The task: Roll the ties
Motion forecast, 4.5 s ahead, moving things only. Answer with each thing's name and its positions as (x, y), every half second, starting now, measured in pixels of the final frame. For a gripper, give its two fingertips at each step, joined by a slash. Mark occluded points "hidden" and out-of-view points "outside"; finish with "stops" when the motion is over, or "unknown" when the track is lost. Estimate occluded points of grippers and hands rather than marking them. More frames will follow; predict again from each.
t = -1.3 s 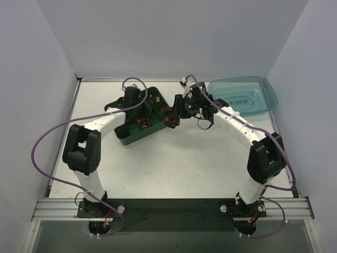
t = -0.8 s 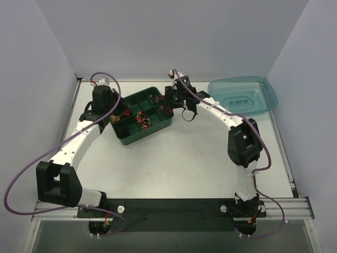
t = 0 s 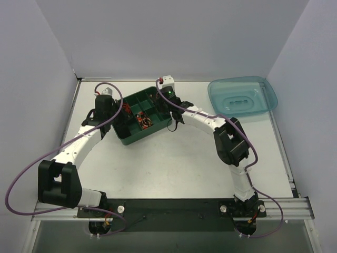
green compartment tray: (139, 115) (139, 115) (140, 115) (140, 115) (141, 115) (141, 115) (140, 113) (135, 103) (132, 97) (132, 96)
dark maroon rolled tie: (163, 109) hidden hidden hidden hidden (165, 110) (164, 109) (158, 103) (154, 100) (153, 100)
orange and black patterned rolled tie: (143, 120) (144, 120) (145, 120) (145, 120) (146, 120) (146, 120) (145, 117) (138, 108) (133, 102) (132, 101)
red rolled tie: (125, 110) (126, 110) (126, 110) (127, 109) (127, 109) (127, 109) hidden (123, 94) (122, 86) (122, 85)
gold rolled tie: hidden hidden hidden hidden hidden hidden hidden (111, 96) (111, 87) (111, 86)
brown floral rolled tie: (155, 99) (156, 98) (156, 98) (156, 98) (157, 98) (157, 98) (156, 97) (154, 91) (153, 87) (153, 86)
left gripper: (128, 115)/(123, 121) (128, 116)/(124, 121) (129, 116)/(124, 122) (129, 118)/(124, 123) (129, 119)/(124, 124) (136, 122)/(131, 127) (144, 130)/(138, 133) (136, 128)/(129, 128) (131, 123)/(124, 124) (133, 123)/(125, 126)
right gripper: (159, 106)/(164, 112) (160, 108)/(164, 114) (161, 111)/(165, 116) (162, 110)/(166, 115) (165, 108)/(168, 114) (166, 107)/(169, 113) (173, 100)/(175, 108) (181, 99)/(182, 108) (185, 104)/(186, 113) (187, 105)/(189, 114)

